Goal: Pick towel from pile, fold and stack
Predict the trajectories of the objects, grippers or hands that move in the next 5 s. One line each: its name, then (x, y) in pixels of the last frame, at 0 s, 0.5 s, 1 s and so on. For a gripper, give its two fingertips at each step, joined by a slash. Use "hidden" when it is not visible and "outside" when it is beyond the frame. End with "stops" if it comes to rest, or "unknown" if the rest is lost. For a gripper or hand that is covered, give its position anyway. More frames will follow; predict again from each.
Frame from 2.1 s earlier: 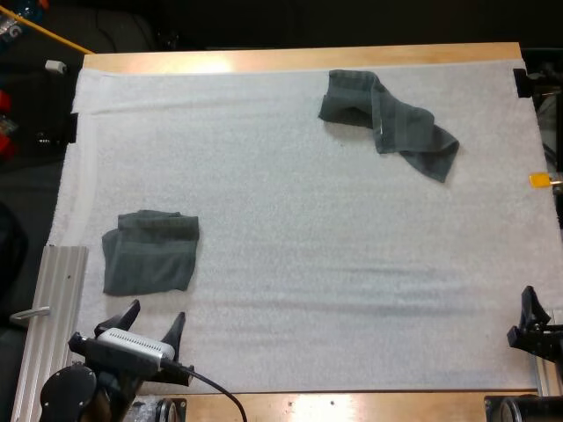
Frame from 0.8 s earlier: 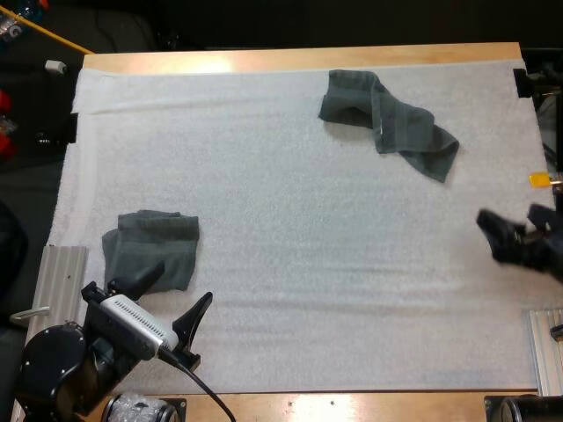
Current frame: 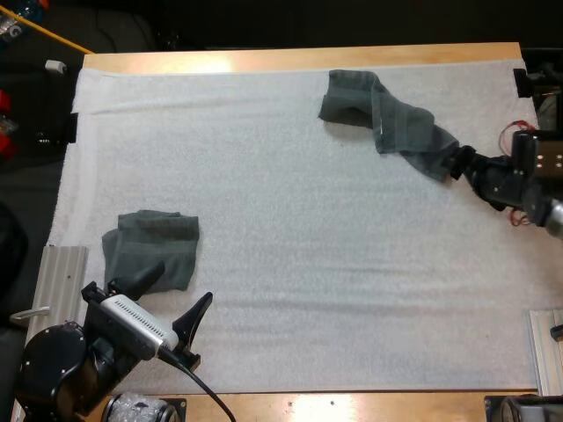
dark gray towel: (391, 122) (391, 122) (391, 122) (391, 122) (406, 122) (379, 174) (352, 226) (332, 267) (343, 258) (364, 230) (372, 222)
robot's right gripper: (447, 164)/(484, 175) (439, 158)/(462, 173) (435, 157)/(455, 173) (437, 163)/(437, 164) (477, 107)/(478, 107) (436, 110)/(437, 110) (366, 162)/(367, 161) (406, 270)/(407, 269) (407, 218)/(408, 218) (457, 166)/(458, 166) (409, 141)/(446, 143)

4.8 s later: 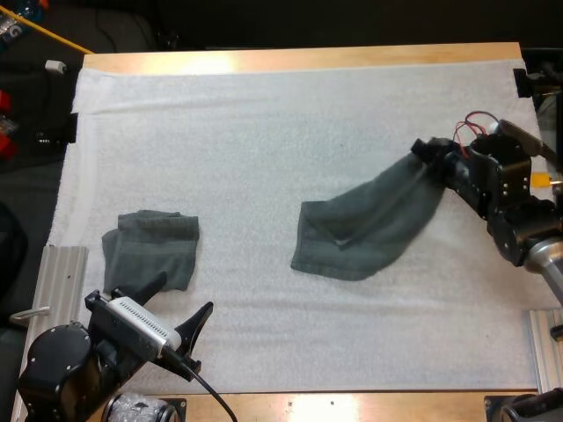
dark gray towel: (370, 221) (373, 224) (374, 224) (374, 224) (374, 224) (374, 224) (377, 225) (363, 218) (344, 210) (334, 207) (333, 207)
robot's left gripper: (166, 282)/(207, 306) (183, 282)/(220, 308) (237, 266)/(268, 295) (280, 249)/(309, 268) (289, 255)/(317, 269) (304, 252)/(334, 264) (316, 261)/(327, 267) (288, 202)/(290, 202) (245, 183)/(246, 183) (236, 187)/(265, 193) (227, 176)/(262, 185)
robot's right gripper: (435, 139)/(445, 140) (418, 164)/(454, 161) (447, 222)/(486, 215) (457, 263)/(497, 258) (455, 281)/(494, 277) (454, 278)/(493, 274) (454, 278)/(493, 274) (454, 278)/(493, 274) (428, 271)/(462, 266) (412, 233)/(443, 236) (413, 212)/(445, 214)

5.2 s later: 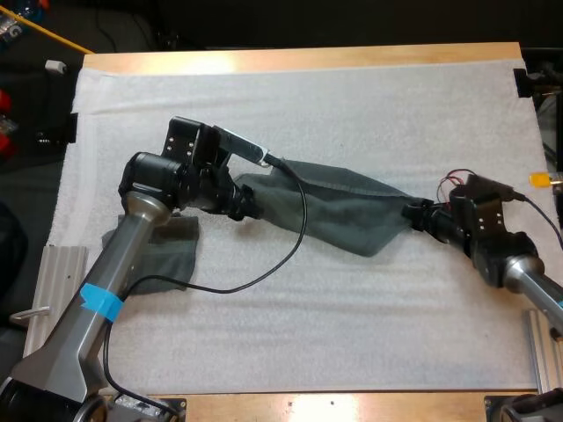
dark gray towel: (333, 207) (333, 207) (333, 207) (331, 205) (333, 208) (326, 208) (326, 209) (327, 209) (328, 209) (340, 191) (347, 181)
robot's left gripper: (226, 182)/(260, 191) (226, 182)/(260, 191) (226, 182)/(260, 191) (227, 178)/(261, 189) (251, 164)/(282, 176) (279, 153)/(308, 165) (288, 169)/(316, 177) (293, 179)/(312, 183) (312, 188)/(313, 188) (307, 135)/(308, 135) (281, 134)/(283, 135)
robot's right gripper: (417, 208)/(448, 207) (420, 197)/(439, 194) (415, 201)/(440, 196) (419, 190)/(420, 190) (424, 192)/(425, 192) (426, 200)/(427, 200) (427, 203)/(428, 203) (428, 206)/(428, 206) (428, 206)/(428, 206) (440, 174)/(441, 173) (459, 149)/(460, 149)

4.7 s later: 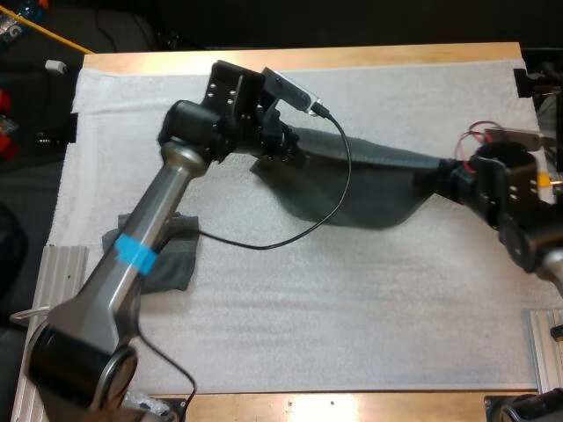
dark gray towel: (347, 178) (347, 182) (342, 268) (341, 271) (340, 269) (340, 256) stops
robot's left gripper: (300, 129)/(301, 130) (271, 148)/(273, 149) (243, 226)/(244, 227) (266, 227)/(267, 227) (273, 179)/(274, 180) (280, 170)/(281, 171) (277, 151)/(304, 154) (249, 170)/(279, 177) (221, 214)/(253, 222) (204, 285)/(236, 292) (204, 300)/(235, 306)
robot's right gripper: (450, 159)/(451, 159) (445, 168)/(446, 168) (432, 251)/(433, 250) (408, 248)/(409, 247) (414, 197)/(414, 197) (418, 189)/(419, 189) (397, 168)/(429, 174) (418, 195)/(455, 194) (458, 251)/(499, 250) (465, 303)/(505, 299) (431, 322)/(463, 320)

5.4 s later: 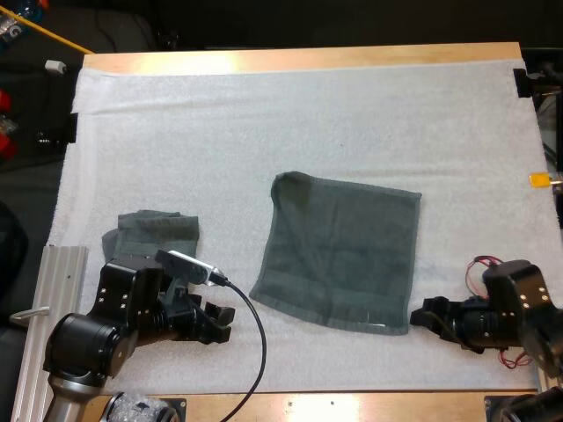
dark gray towel: (340, 254) (340, 254) (340, 254) (340, 254) (340, 254) (339, 258) (344, 262) (344, 262) (344, 262) (340, 265) (333, 269)
robot's left gripper: (204, 300)/(235, 306) (204, 300)/(235, 306) (204, 299)/(235, 305) (205, 300)/(236, 306) (205, 299)/(236, 306) (209, 290)/(240, 298) (247, 289)/(275, 298) (256, 290)/(283, 295) (262, 297)/(289, 300) (276, 303)/(278, 303) (259, 321)/(261, 321)
robot's right gripper: (413, 319)/(443, 321) (404, 315)/(433, 320) (387, 313)/(417, 319) (394, 318)/(412, 323) (395, 324)/(409, 327) (395, 335)/(396, 335) (415, 335)/(416, 335) (415, 332)/(417, 332) (415, 332)/(417, 332) (413, 334)/(414, 333) (391, 325)/(393, 325)

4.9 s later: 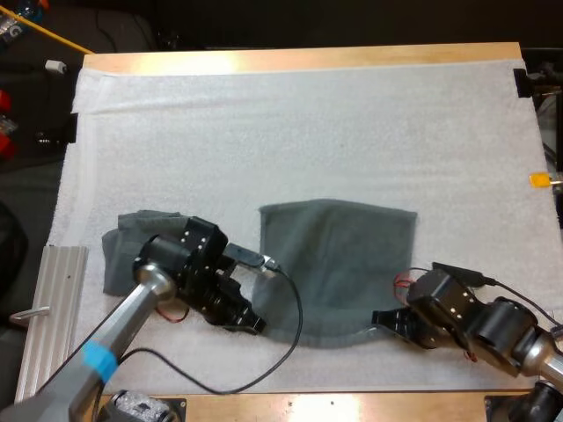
dark gray towel: (333, 271) (333, 259) (336, 245) (336, 242) stops
robot's left gripper: (261, 320)/(262, 321) (279, 279)/(280, 279) (287, 237)/(288, 236) (288, 222)/(289, 222) (288, 217)/(302, 211) (288, 202)/(302, 200) (248, 229)/(272, 233) (219, 269)/(248, 274) (223, 265)/(252, 271) (229, 268)/(255, 274) (229, 268)/(256, 275)
robot's right gripper: (396, 321)/(397, 321) (388, 281)/(389, 281) (404, 239)/(405, 240) (415, 224)/(416, 224) (400, 201)/(421, 216) (404, 201)/(440, 202) (430, 236)/(470, 231) (445, 252)/(488, 247) (444, 224)/(486, 221) (435, 234)/(469, 236) (412, 237)/(441, 242)

